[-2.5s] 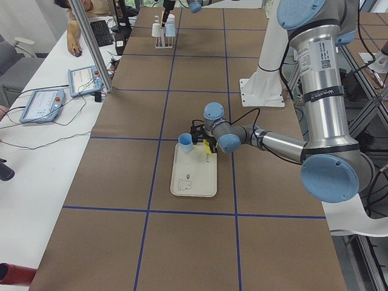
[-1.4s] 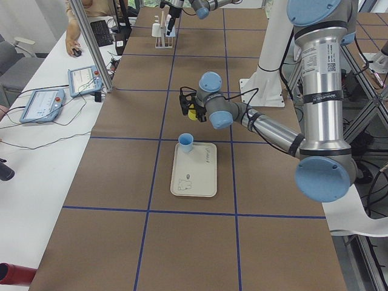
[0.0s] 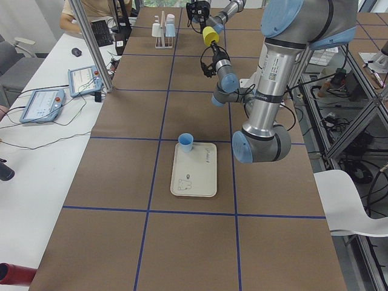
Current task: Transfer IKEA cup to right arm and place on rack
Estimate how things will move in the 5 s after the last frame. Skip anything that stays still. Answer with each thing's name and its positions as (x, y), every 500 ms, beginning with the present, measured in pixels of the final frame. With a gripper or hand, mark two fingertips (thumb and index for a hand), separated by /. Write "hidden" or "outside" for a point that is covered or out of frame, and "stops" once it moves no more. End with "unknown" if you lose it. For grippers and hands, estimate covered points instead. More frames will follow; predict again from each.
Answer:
yellow cup: (210, 36) (211, 35) (212, 34) (213, 33) (213, 33) (211, 32) (200, 27) (182, 19) (164, 11) (154, 7) (148, 5)
robot's left gripper: (214, 41)/(214, 41) (218, 36)/(218, 36) (217, 38)/(217, 38) (217, 39)/(216, 39) (217, 40)/(216, 38) (218, 44)/(213, 35) (211, 51)/(206, 41) (208, 51)/(203, 41) (208, 52)/(203, 42) (208, 53)/(203, 43) (207, 56)/(202, 46)
robot's right gripper: (200, 19)/(203, 34) (207, 19)/(210, 35) (209, 20)/(212, 36) (212, 23)/(215, 38) (213, 26)/(215, 37) (212, 25)/(214, 37) (201, 21)/(203, 33) (180, 21)/(181, 30) (163, 10)/(164, 14) (153, 4)/(153, 3) (151, 5)/(151, 1)

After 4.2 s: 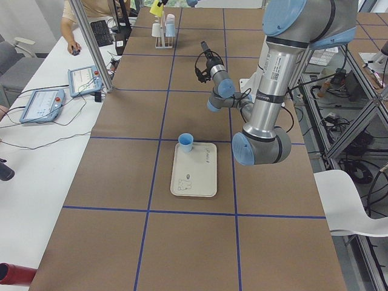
yellow cup: (157, 8) (151, 6) (148, 5) (152, 10) (154, 13) (155, 14) (157, 16) (157, 19) (157, 22) stops
human hand: (80, 49)/(76, 52) (76, 48)/(72, 54) (79, 42)/(75, 48) (99, 20)/(99, 25) (108, 10)/(109, 13) (106, 8)/(106, 12) (103, 7)/(103, 11) outside outside outside outside
robot's left gripper: (208, 53)/(203, 43) (208, 54)/(203, 44) (207, 56)/(202, 46) (207, 57)/(202, 47) (207, 57)/(202, 47) (207, 57)/(202, 47) (207, 57)/(202, 47) (207, 57)/(202, 47) (202, 70)/(199, 59) (184, 97)/(184, 84) (169, 121)/(170, 108)
robot's right gripper: (158, 7)/(159, 8) (151, 4)/(151, 1) (152, 7)/(152, 3) (155, 12)/(156, 9) (157, 14)/(158, 11) (157, 16)/(158, 13) (158, 17)/(160, 14) (159, 18)/(160, 13) (157, 17)/(159, 13) (157, 17)/(159, 14) (159, 19)/(161, 16)

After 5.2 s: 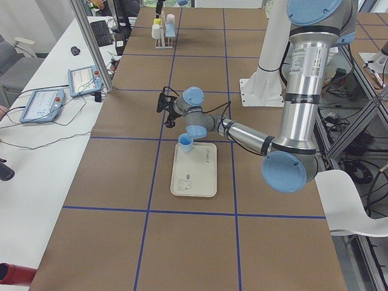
light blue cup: (186, 142) (186, 142) (186, 143) (186, 143) (186, 143) (183, 135) (178, 124) (182, 102) (190, 73) (199, 45) (203, 29)
robot's left gripper: (166, 126)/(168, 113) (174, 144)/(177, 132) (181, 151)/(183, 139) (185, 154)/(187, 143) (186, 154)/(187, 148) (187, 148)/(187, 148) (179, 136)/(180, 136) (177, 106)/(177, 105) (189, 69)/(189, 69) (201, 44)/(201, 43) (205, 33)/(204, 33)
robot's right gripper: (159, 20)/(161, 16) (159, 20)/(161, 16) (160, 20)/(162, 16) (160, 19)/(162, 16) (160, 19)/(162, 16) (160, 20)/(162, 16) (160, 20)/(162, 16) (160, 23)/(163, 22) (162, 24)/(167, 27) (172, 19)/(174, 27) (184, 12)/(183, 25)

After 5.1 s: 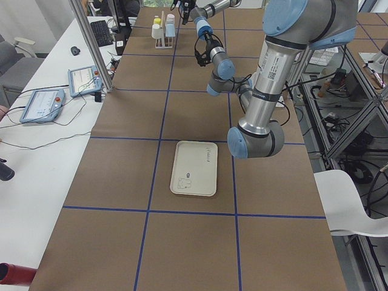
light blue cup: (203, 27) (204, 26) (204, 25) (204, 24) (204, 22) (203, 21) stops
robot's left gripper: (205, 33)/(205, 32) (205, 30)/(205, 30) (204, 28)/(204, 28) (204, 26)/(204, 26) (204, 26)/(204, 25) (204, 25)/(204, 24) (204, 24)/(204, 23) (204, 24)/(204, 24) (205, 28)/(202, 21) (205, 30)/(201, 22) (206, 33)/(203, 25)
robot's right gripper: (185, 11)/(184, 25) (195, 8)/(193, 23) (198, 8)/(194, 24) (200, 11)/(195, 26) (201, 11)/(196, 25) (202, 10)/(197, 25) (203, 11)/(198, 25) (202, 13)/(198, 25) (203, 13)/(199, 24) stops

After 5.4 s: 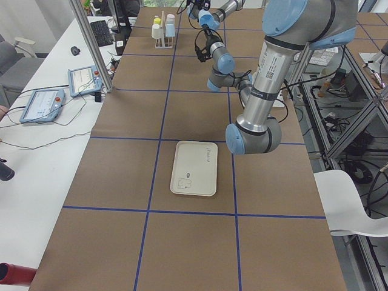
light blue cup: (206, 19) (194, 16) (183, 13) (167, 8) (155, 4) hidden hidden (155, 7) (156, 9) stops
robot's left gripper: (208, 34)/(205, 26) (208, 41)/(204, 29) (206, 47)/(200, 33) (205, 49)/(199, 35) (204, 52)/(198, 38) (203, 53)/(198, 39) (203, 54)/(198, 41) stops
robot's right gripper: (205, 11)/(201, 22) (200, 10)/(196, 20) (182, 6)/(178, 15) (164, 3)/(163, 9) outside outside (155, 2)/outside (157, 8)/(155, 4) (157, 11)/(155, 7) stops

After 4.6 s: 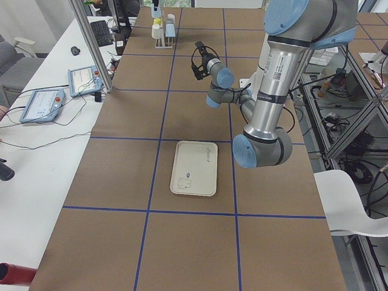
light blue cup: (156, 11) (156, 12) (157, 14) (157, 15) (158, 17) stops
robot's left gripper: (203, 57)/(197, 44) (203, 57)/(197, 44) (203, 57)/(197, 44) (203, 57)/(197, 43) (203, 56)/(197, 43) (202, 56)/(197, 43) (198, 63)/(194, 48) (175, 99)/(175, 82) (150, 137)/(155, 122) (145, 174)/(155, 160) (159, 181)/(166, 163)
robot's right gripper: (157, 12)/(156, 8) (158, 13)/(156, 9) (158, 15)/(157, 11) (159, 17)/(158, 13) (160, 18)/(158, 14) (160, 19)/(158, 12) (161, 16)/(158, 9) (168, 13)/(166, 7) (171, 13)/(169, 8) (172, 13)/(170, 8) (175, 12)/(174, 7)

